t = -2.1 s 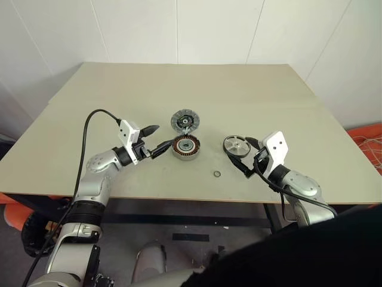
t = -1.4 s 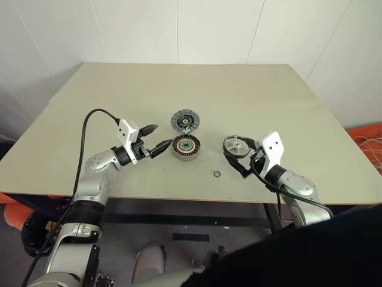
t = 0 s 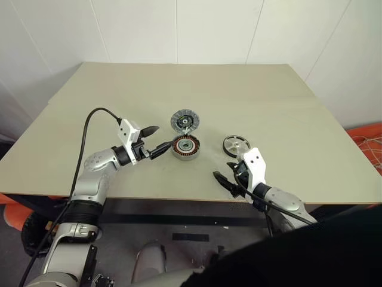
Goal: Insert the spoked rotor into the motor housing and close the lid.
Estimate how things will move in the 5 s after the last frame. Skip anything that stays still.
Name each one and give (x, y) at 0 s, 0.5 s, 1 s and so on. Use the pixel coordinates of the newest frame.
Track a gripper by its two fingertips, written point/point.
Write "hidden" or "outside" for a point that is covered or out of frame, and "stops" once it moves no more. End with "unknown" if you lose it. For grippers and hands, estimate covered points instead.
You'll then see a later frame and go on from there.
small metal ring: (217, 174) (217, 174) (217, 174) (217, 174) (218, 167) (208, 152) (182, 136) (169, 139) hidden (183, 142) (183, 143)
left gripper: (159, 127)/(173, 142) (155, 130)/(169, 144) (154, 128)/(168, 143) (153, 125)/(168, 139) (154, 122)/(169, 137) (153, 125)/(169, 136) (148, 127)/(166, 134) (142, 127)/(160, 135) (132, 133)/(146, 142) stops
right gripper: (213, 172)/(227, 163) (206, 177)/(219, 169) (209, 174)/(218, 168) (211, 173)/(219, 167) (215, 167)/(220, 164) (206, 152)/(211, 149) (180, 138)/(184, 135) (168, 142)/(173, 137) (176, 143)/(179, 139) (181, 142)/(184, 139) (181, 144)/(185, 141)

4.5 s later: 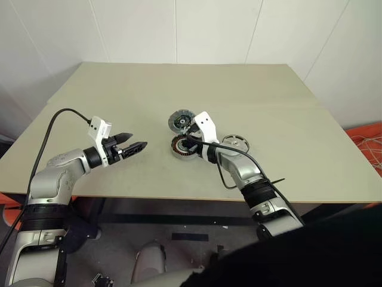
right gripper: (181, 142)/(184, 139) (181, 144)/(185, 141) (179, 144)/(183, 141) (180, 144)/(183, 141) (180, 143)/(184, 140) (179, 143)/(184, 139) (182, 140)/(188, 133) (185, 137)/(191, 130) (184, 139)/(190, 132) (183, 141)/(189, 133) (182, 141)/(188, 134)

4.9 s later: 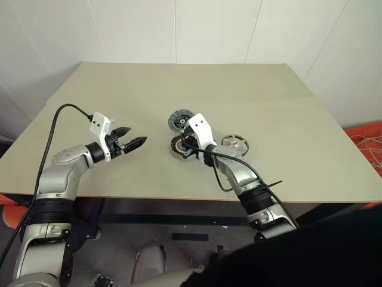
round gray motor lid: (182, 121) (182, 121) (182, 121) (182, 121) (182, 121) (182, 121) (182, 121) (182, 121) (182, 121) (178, 123) (172, 127)
left gripper: (131, 128)/(147, 137) (131, 128)/(147, 137) (131, 127)/(147, 136) (124, 120)/(140, 128) (124, 119)/(141, 128) (124, 119)/(141, 128) (124, 120)/(140, 128) (128, 121)/(144, 129) (128, 121)/(144, 130) (131, 120)/(147, 129) (137, 119)/(153, 128)
right gripper: (182, 142)/(188, 135) (180, 140)/(186, 133) (180, 138)/(186, 131) (183, 135)/(189, 128) (187, 137)/(193, 130) (185, 140)/(191, 132) (184, 142)/(190, 135) (183, 141)/(189, 133) (184, 142)/(191, 135) (193, 135)/(198, 129) (208, 123)/(210, 118)

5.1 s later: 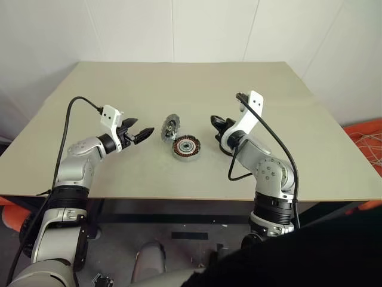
spoked rotor: (233, 145) (238, 146) (238, 146) (237, 146) (234, 145) (229, 139) (214, 129) (203, 132) (192, 136) (187, 139) (188, 143)
right gripper: (211, 120)/(213, 116) (241, 139)/(246, 133) (249, 143)/(251, 140) (247, 149)/(248, 145) (235, 151)/(233, 146) (226, 144)/(225, 139) (211, 134)/(211, 129) (200, 138)/(200, 133) (189, 142)/(189, 137) (185, 145)/(183, 138) (185, 146)/(182, 135)

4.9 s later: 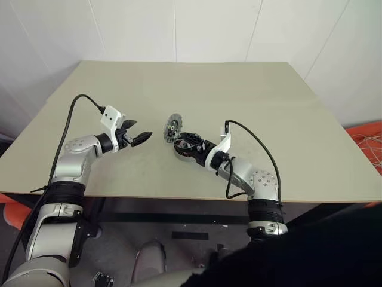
left gripper: (137, 121)/(153, 132) (138, 121)/(153, 132) (139, 120)/(154, 131) (140, 120)/(156, 130) (141, 120)/(156, 130) (140, 121)/(156, 131) (141, 123)/(156, 133) (143, 123)/(158, 133) (145, 123)/(161, 133) (146, 127)/(162, 137) (152, 132)/(166, 141)
right gripper: (184, 146)/(181, 135) (187, 143)/(184, 136) (193, 141)/(192, 137) (204, 142)/(208, 135) (201, 139)/(208, 132) (194, 142)/(200, 134) (194, 144)/(199, 134) (197, 145)/(200, 132) (199, 146)/(200, 130) (195, 156)/(193, 138) (186, 158)/(186, 139)

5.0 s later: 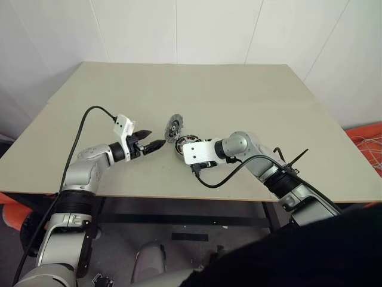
spoked rotor: (189, 146) (187, 145) (185, 143) (183, 142) (181, 144) stops
motor housing with copper coils: (189, 148) (187, 147) (185, 146) (183, 145) (181, 146) stops
round gray motor lid: (173, 128) (173, 126) (172, 123) (173, 119) (172, 120) (171, 122) (172, 123) stops
right gripper: (186, 158)/(186, 139) (183, 156)/(185, 137) (179, 153)/(182, 134) (174, 150)/(181, 132) (172, 146)/(179, 129) (169, 143)/(177, 126) (172, 136)/(180, 121) (191, 136)/(194, 121) (197, 148)/(199, 131) (185, 160)/(186, 142) (185, 159)/(185, 141)

